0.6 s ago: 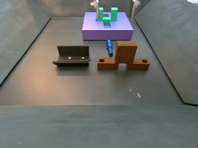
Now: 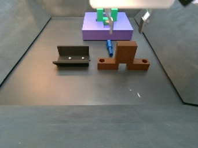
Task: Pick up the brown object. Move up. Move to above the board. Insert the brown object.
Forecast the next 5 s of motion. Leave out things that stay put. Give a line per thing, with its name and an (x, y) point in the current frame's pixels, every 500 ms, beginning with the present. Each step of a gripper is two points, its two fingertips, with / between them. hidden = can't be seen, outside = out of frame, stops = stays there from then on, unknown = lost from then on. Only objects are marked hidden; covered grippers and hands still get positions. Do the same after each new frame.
brown T-shaped block with two holes: (124, 57) (124, 57) (124, 57) (124, 57) (127, 57) (129, 57) (130, 57) (130, 55) hidden hidden hidden
gripper: (111, 32)/(138, 32) (113, 38)/(139, 39) (114, 43)/(139, 44) (114, 51)/(139, 51) (119, 52)/(135, 52) (123, 52)/(134, 52) (124, 52)/(135, 52) (125, 52)/(136, 52) (127, 37)/(139, 37) outside outside

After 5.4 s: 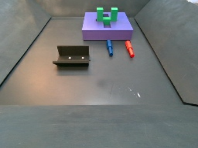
brown T-shaped block with two holes: hidden hidden hidden hidden (114, 0) (111, 1) (107, 2) (107, 3) (107, 6) (107, 10) (107, 14)
gripper: outside outside outside outside outside outside outside outside outside outside/(106, 1) (105, 3)/(105, 5)

